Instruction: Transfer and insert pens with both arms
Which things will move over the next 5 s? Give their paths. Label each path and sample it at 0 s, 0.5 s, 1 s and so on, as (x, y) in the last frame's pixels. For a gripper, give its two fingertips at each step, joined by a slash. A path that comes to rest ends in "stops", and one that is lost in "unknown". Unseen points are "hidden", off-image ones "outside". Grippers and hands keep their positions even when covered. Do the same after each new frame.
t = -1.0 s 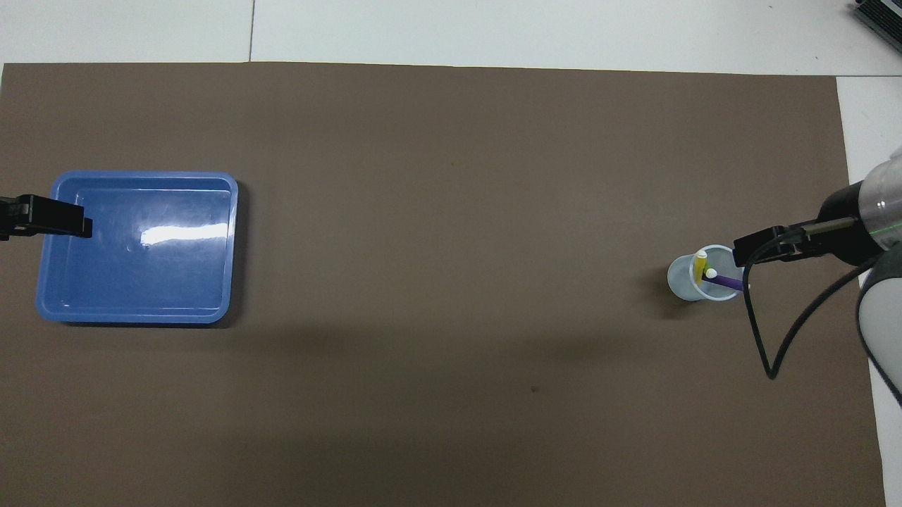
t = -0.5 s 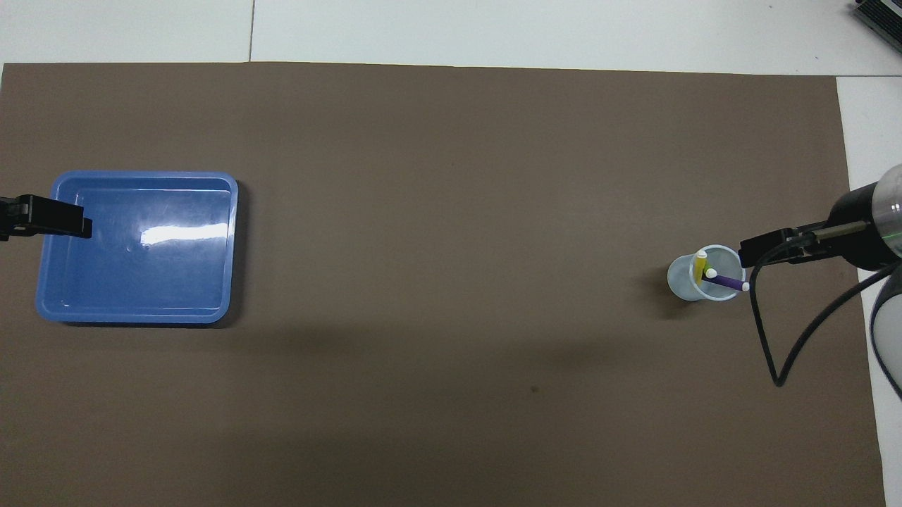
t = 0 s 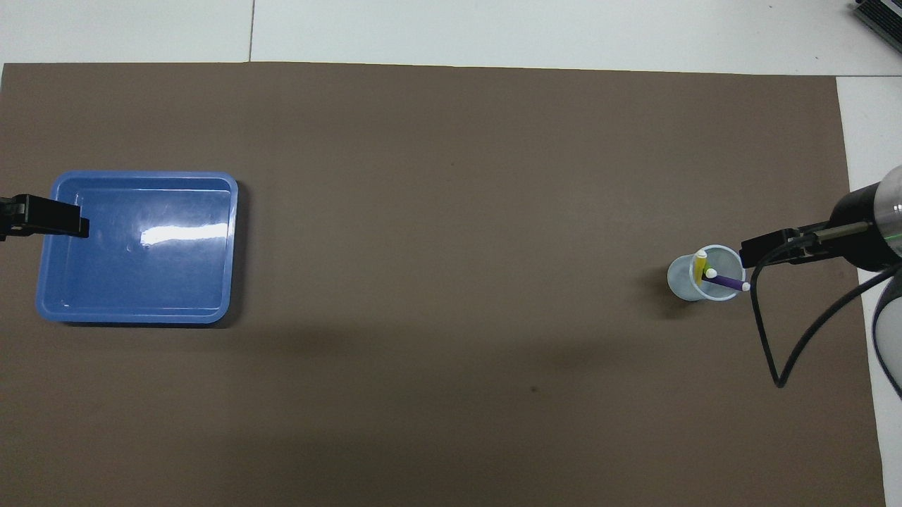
robot's right gripper: (819, 250)/(746, 259) (819, 250)/(746, 259) (819, 250)/(746, 259) (819, 250)/(746, 259) (819, 250)/(746, 259) (819, 250)/(746, 259) (819, 250)/(746, 259) (830, 250)/(756, 259) (860, 254)/(786, 256) (858, 268)/(784, 271) (845, 267)/(772, 270)

